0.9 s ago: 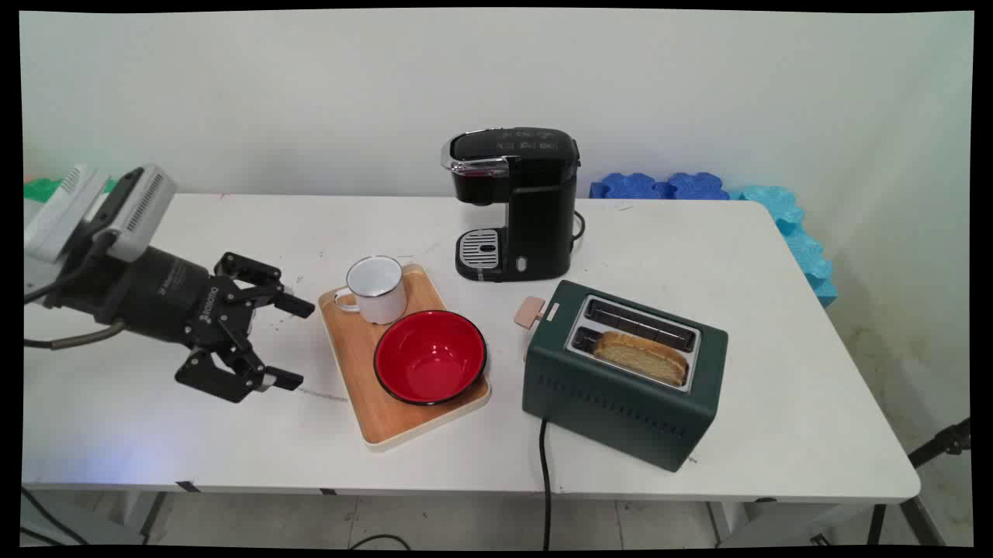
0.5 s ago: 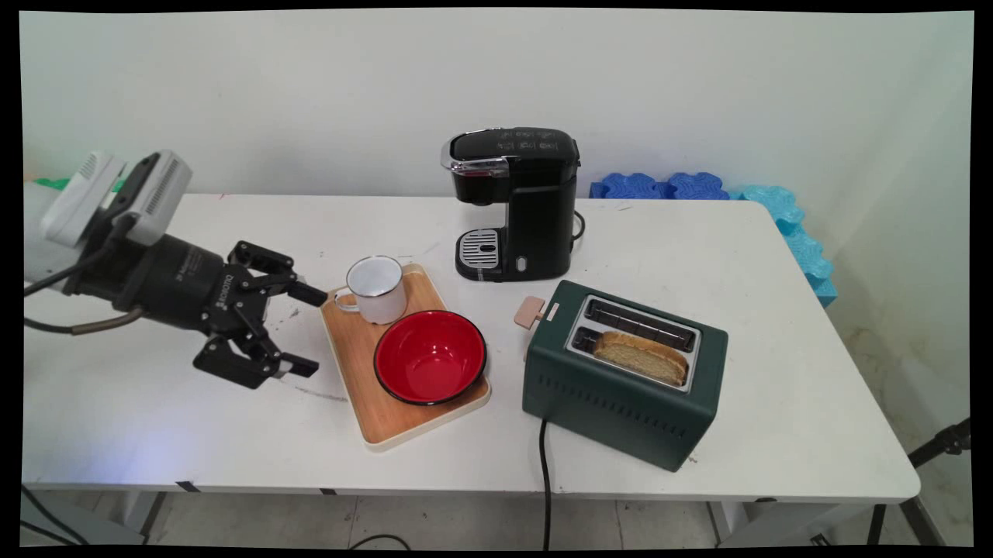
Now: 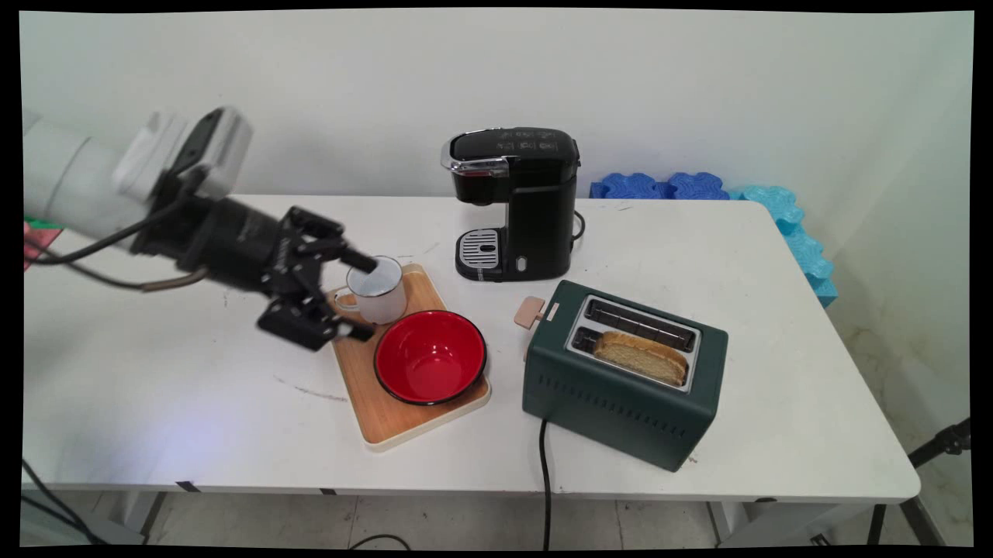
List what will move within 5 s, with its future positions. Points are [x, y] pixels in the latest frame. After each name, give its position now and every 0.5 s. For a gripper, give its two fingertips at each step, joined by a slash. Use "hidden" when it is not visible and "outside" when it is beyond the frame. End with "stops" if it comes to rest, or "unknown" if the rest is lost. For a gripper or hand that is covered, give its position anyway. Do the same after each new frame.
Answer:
beige toaster lever: [529, 312] [529, 312] [529, 312] [529, 312] [529, 312] [529, 313] [529, 314] [532, 319] [534, 325] [532, 333] [531, 336]
black robot gripper: [374, 265]/[371, 333] [439, 259]/[430, 318] [504, 253]/[488, 302] [521, 274]/[514, 290] [524, 284]/[519, 291] [530, 295]/[525, 301] [538, 308]/[533, 314] [546, 314]/[541, 322] [548, 318]/[543, 325] [543, 324]/[539, 331] [536, 328]/[532, 336]

